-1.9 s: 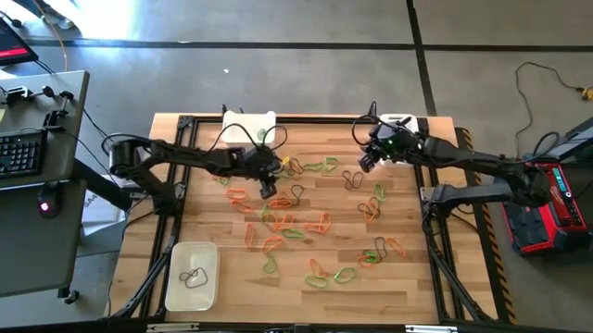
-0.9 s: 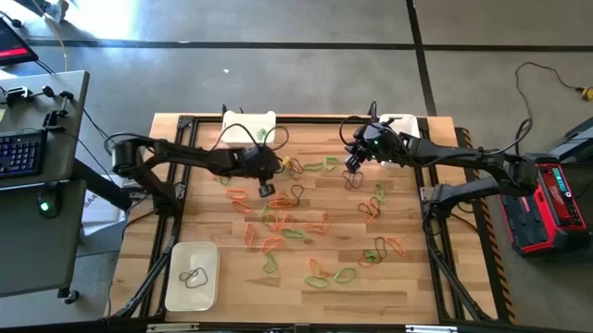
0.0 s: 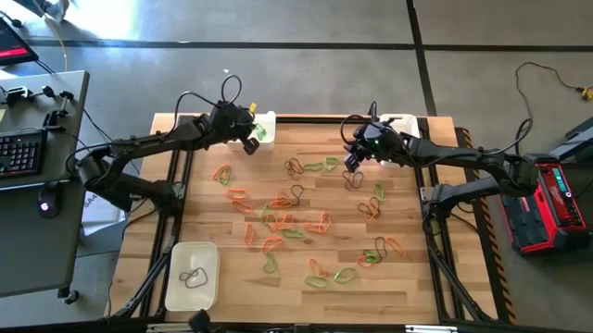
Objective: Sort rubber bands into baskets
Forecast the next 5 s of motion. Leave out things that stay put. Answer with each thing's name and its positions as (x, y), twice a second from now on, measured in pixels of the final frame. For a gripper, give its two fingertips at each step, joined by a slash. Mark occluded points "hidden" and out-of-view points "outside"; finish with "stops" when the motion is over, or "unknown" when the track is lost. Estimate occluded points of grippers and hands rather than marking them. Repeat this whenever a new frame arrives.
robot's left gripper: (254, 126)/(254, 126) (256, 136)/(258, 140) (260, 128)/(261, 130) (264, 132)/(265, 133) (271, 135)/(271, 136) (280, 152)/(280, 152) (284, 160)/(284, 160) (282, 165)/(282, 165) (279, 168)/(279, 168) stops
robot's right gripper: (344, 147)/(347, 144) (345, 148)/(348, 145) (347, 147)/(349, 144) (344, 151)/(344, 151) (341, 154)/(341, 154) (328, 166)/(328, 165) (323, 172)/(326, 167) (320, 169)/(323, 163) (302, 179)/(304, 173) (296, 178)/(298, 172) (297, 177)/(298, 174)

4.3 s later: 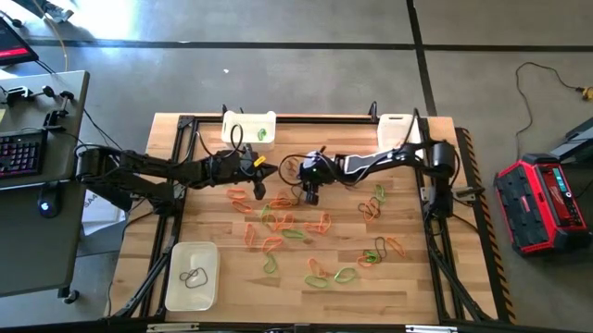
black rubber band: (293, 167) (293, 167) (293, 167) (293, 167) (293, 167) (291, 171) (289, 175) (280, 183) (255, 208) (218, 248) (202, 264)
robot's left gripper: (278, 168)/(278, 168) (278, 168)/(278, 168) (278, 168)/(278, 168) (278, 166)/(278, 168) (279, 172)/(281, 179) (279, 175)/(281, 184) (279, 183)/(279, 184) (279, 183)/(279, 183) (261, 200)/(261, 200) (219, 248)/(219, 248) (191, 264)/(191, 264)
robot's right gripper: (298, 185)/(299, 179) (298, 175)/(298, 171) (298, 175)/(298, 175) (295, 170)/(295, 170) (288, 175)/(288, 175) (284, 181)/(284, 181) (282, 183)/(282, 183) (288, 181)/(290, 174) (302, 172)/(302, 172) (301, 170)/(301, 170) (302, 167)/(302, 167)

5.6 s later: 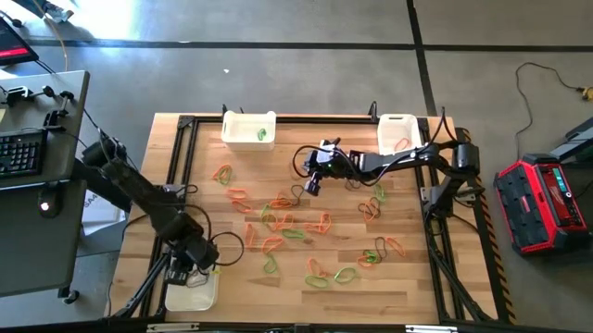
robot's left gripper: (187, 265)/(186, 270) (191, 254)/(191, 255) (226, 214)/(226, 214) (230, 184)/(230, 184) (221, 180)/(220, 187) (224, 176)/(222, 183) (219, 180)/(217, 186) (228, 176)/(227, 176) (244, 142)/(244, 142) (244, 127)/(244, 127) (245, 125)/(248, 130)

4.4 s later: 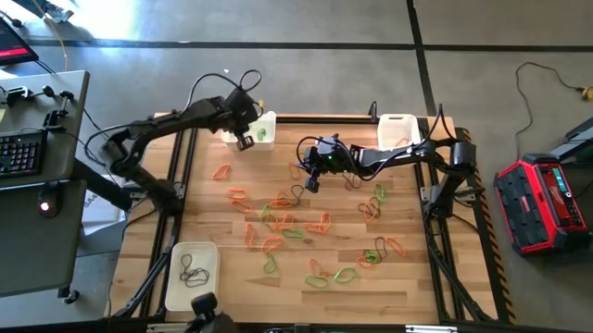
orange rubber band: (221, 172) (221, 172) (221, 172) (221, 172) (221, 172) (221, 172) (221, 172) hidden (279, 161) (296, 166) (301, 166)
robot's left gripper: (245, 126)/(245, 126) (245, 126)/(248, 131) (240, 133)/(243, 138) (242, 160)/(242, 160) (231, 167)/(233, 170) (223, 170)/(227, 175) (224, 174)/(226, 176) (249, 170)/(249, 170) (284, 162)/(284, 162) (296, 167)/(296, 167) (303, 167)/(303, 167)
robot's right gripper: (297, 167)/(297, 167) (298, 168)/(298, 168) (296, 172)/(296, 172) (302, 178)/(302, 178) (297, 177)/(297, 177) (298, 178)/(298, 178) (298, 178)/(298, 178) (297, 182)/(297, 182) (297, 185)/(297, 184) (296, 176)/(299, 170) (293, 174)/(297, 167)

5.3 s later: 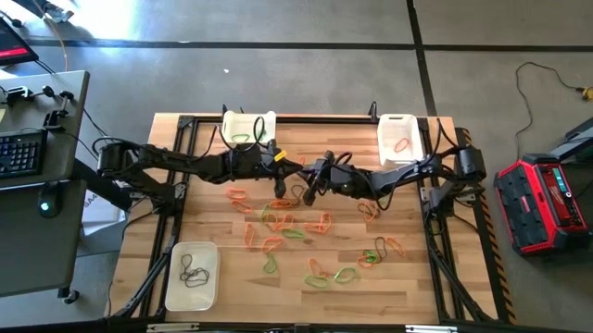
orange rubber band: (301, 166) hidden hidden hidden (389, 148) (389, 148) (389, 148) (389, 148) (389, 148) (389, 148) hidden
orange rubber band: (396, 246) (396, 246) (396, 246) (396, 246) (396, 246) (396, 246) (396, 246) (396, 246) (390, 239) (382, 228) hidden
robot's right gripper: (296, 171)/(297, 171) (315, 158)/(315, 158) (368, 137)/(368, 137) (393, 139)/(394, 139) (390, 143)/(398, 139) (379, 179)/(380, 178) (387, 235)/(395, 227) (389, 250)/(396, 241) (394, 246)/(394, 246) (380, 212)/(381, 212) (396, 144)/(396, 144)

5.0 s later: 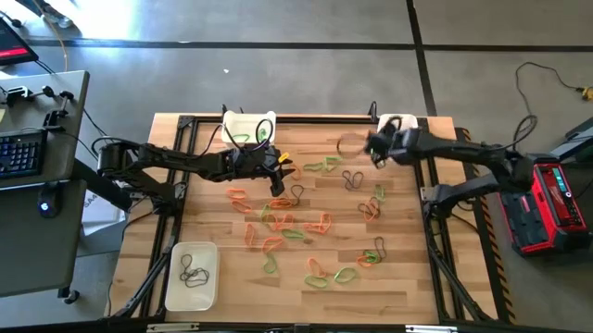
robot's left gripper: (292, 163)/(295, 169) (292, 163)/(295, 169) (292, 166)/(293, 168) (293, 172)/(294, 174) (295, 172)/(296, 176) (295, 174)/(295, 174) stops
robot's right gripper: (396, 144)/(396, 144) (403, 142)/(403, 142) (402, 135)/(402, 135) (384, 135)/(384, 135) (350, 152)/(350, 152) (385, 135)/(385, 135) (391, 142)/(397, 138) (361, 146)/(367, 140) (327, 170)/(331, 163) (326, 172)/(329, 169) (314, 172)/(314, 172)

